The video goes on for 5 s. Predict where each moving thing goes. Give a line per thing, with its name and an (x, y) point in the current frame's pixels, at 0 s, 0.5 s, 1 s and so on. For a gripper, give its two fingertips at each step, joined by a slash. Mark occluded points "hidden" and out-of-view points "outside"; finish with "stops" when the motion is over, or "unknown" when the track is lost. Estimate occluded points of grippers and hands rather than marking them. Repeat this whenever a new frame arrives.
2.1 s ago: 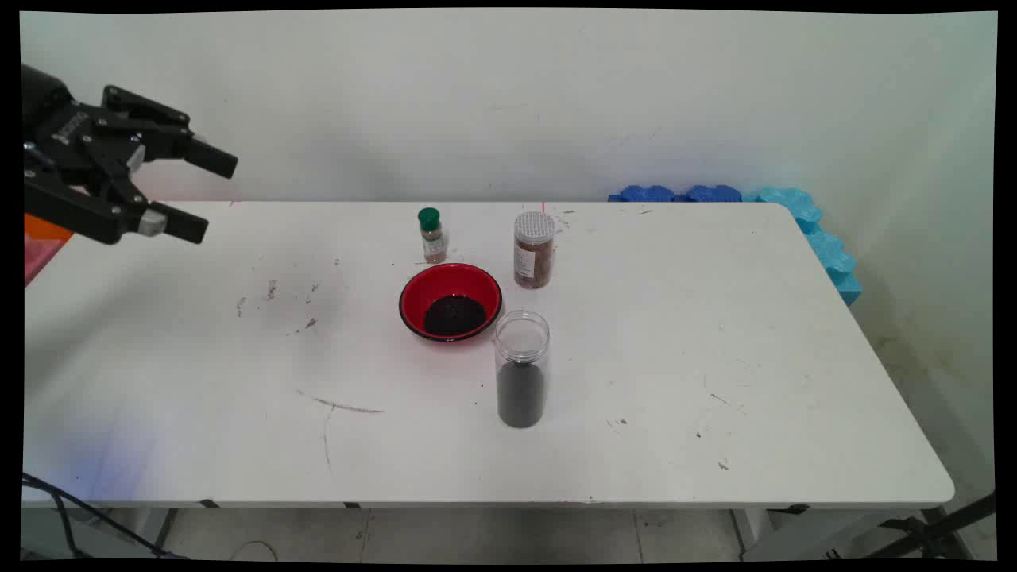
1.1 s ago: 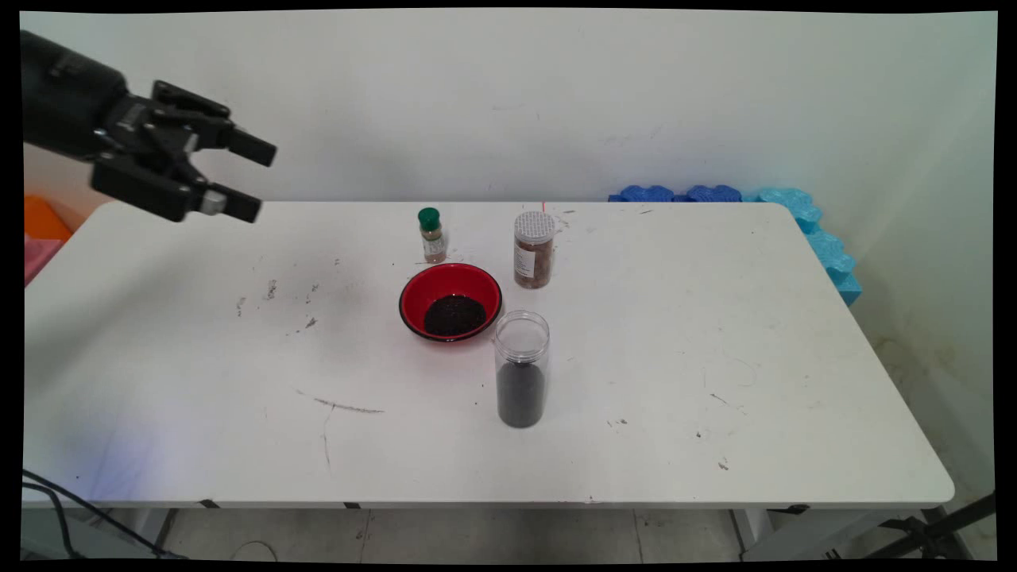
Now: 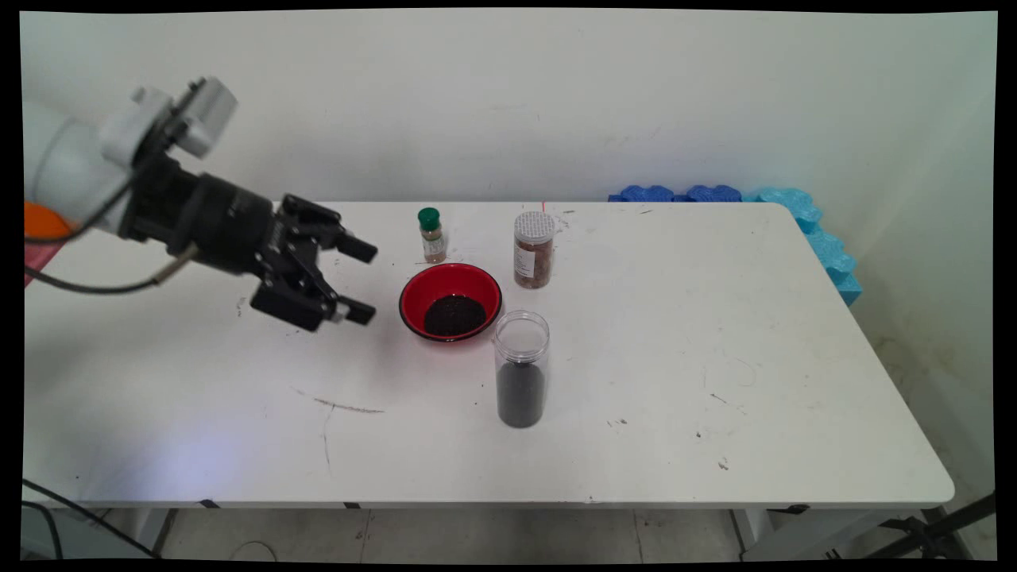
robot gripper: (372, 316)/(375, 254) (408, 352)/(409, 290) (438, 356)/(440, 296) (455, 355)/(456, 294) (468, 356)/(467, 294) (481, 357)/(478, 294) (488, 362)/(483, 299) (497, 365)/(492, 303) (506, 369)/(501, 305) (515, 373)/(510, 307) (524, 377)/(520, 308)

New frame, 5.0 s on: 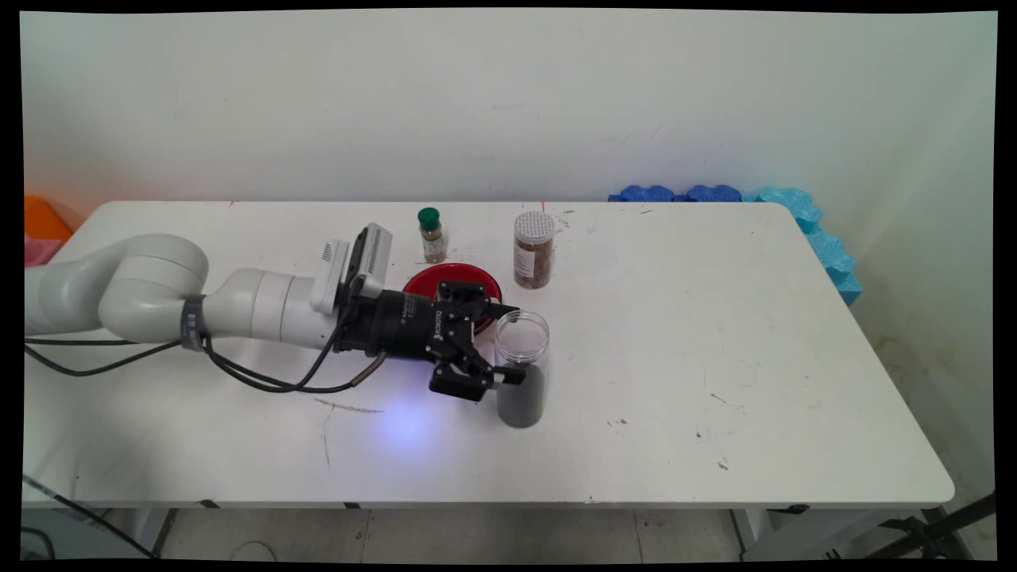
clear jar of black seeds: (521, 369) (522, 368) (524, 367) (521, 363) (495, 332) (466, 303) (432, 284) (409, 270) (407, 255) stops
robot gripper: (524, 377)/(520, 308) (531, 376)/(526, 312) (539, 366)/(534, 322) (535, 358)/(531, 315) (512, 315)/(506, 275) (483, 276)/(477, 241) (451, 242)/(445, 219) (430, 218)/(422, 210) (428, 198)/(413, 206) (426, 191)/(406, 211) (423, 195)/(400, 225)

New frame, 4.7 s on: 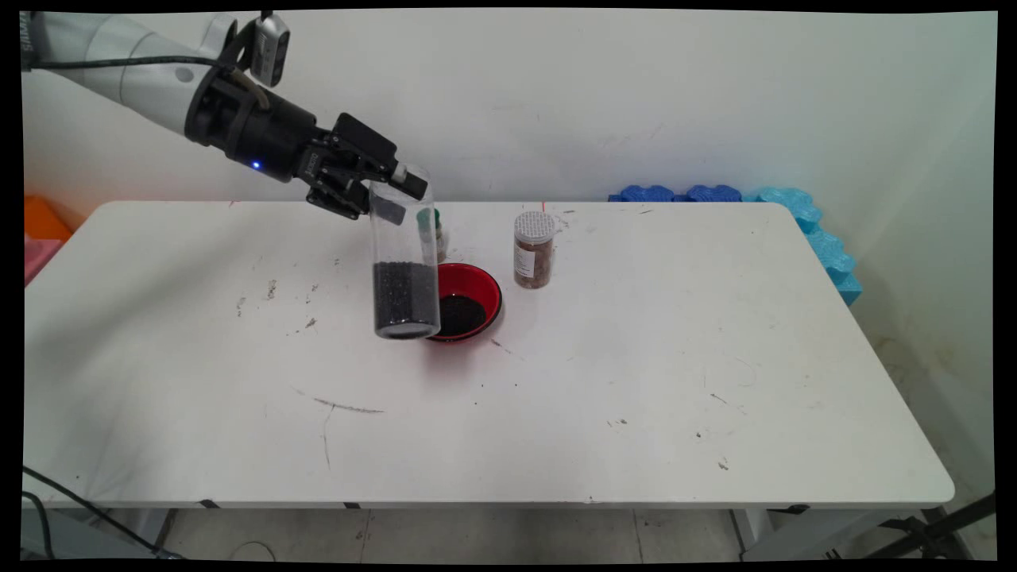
clear jar of black seeds: (404, 253) (401, 262) (402, 257) (408, 257) (416, 261) (433, 259) (442, 257) (450, 259) (459, 260) (464, 264) (464, 271)
robot gripper: (424, 191)/(404, 216) (421, 200)/(398, 232) (419, 198)/(395, 235) (422, 199)/(396, 240) (427, 203)/(400, 246) (437, 209)/(409, 255) (442, 214)/(413, 262) (448, 216)/(420, 265) (455, 218)/(428, 269) (460, 222)/(433, 272) (462, 226)/(435, 273)

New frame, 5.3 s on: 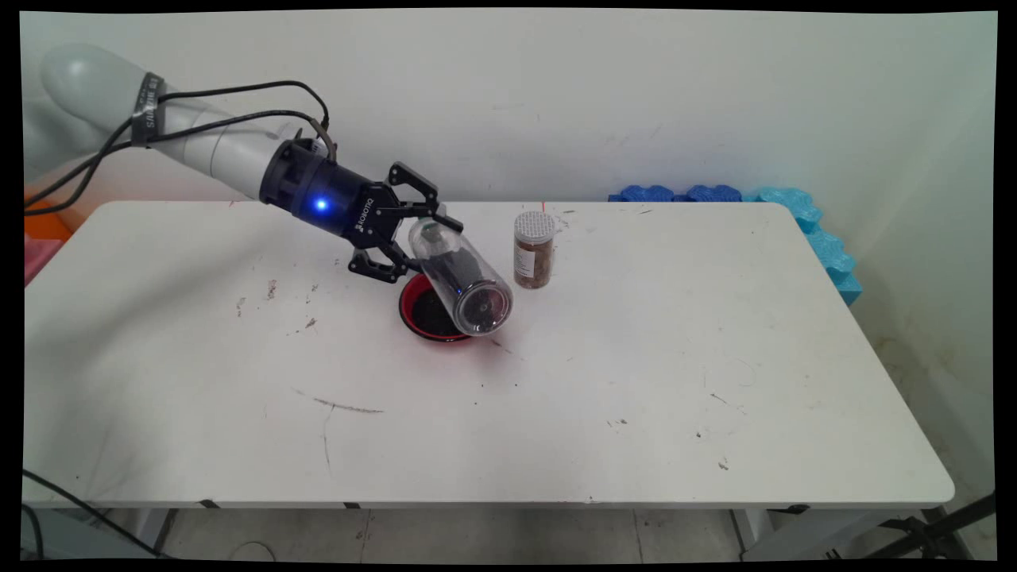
clear jar of black seeds: (461, 276) (454, 284) (445, 296) (442, 296) (447, 278) (450, 257) (450, 231) (447, 208) (442, 192) (443, 190) (456, 203)
robot gripper: (462, 227)/(435, 272) (462, 233)/(435, 270) (459, 240)/(437, 265) (461, 243)/(441, 256) (468, 232)/(449, 236) (470, 212)/(458, 203) (467, 193)/(460, 173) (462, 179)/(460, 148) (457, 170)/(456, 129) (457, 170)/(458, 125) (472, 184)/(471, 137)

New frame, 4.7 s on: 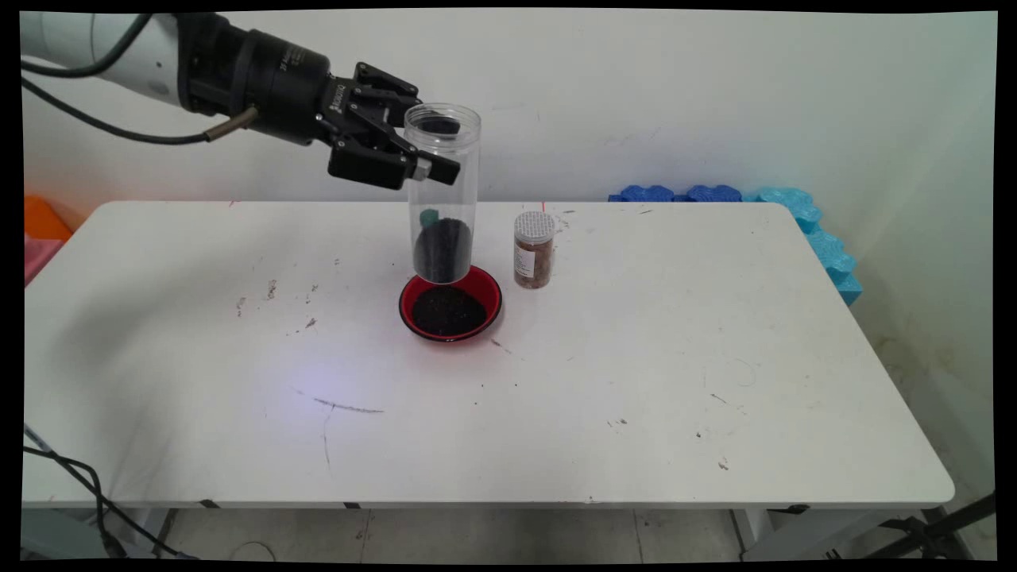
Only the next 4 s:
clear jar of black seeds: (443, 192) (467, 212) (482, 255) (497, 300) (505, 340) (505, 363) (506, 372) stops
robot gripper: (458, 173)/(459, 127) (484, 193)/(482, 146) (500, 241)/(496, 195) (515, 291)/(510, 246) (524, 335)/(518, 290) (524, 363)/(518, 316) (523, 373)/(518, 326) stops

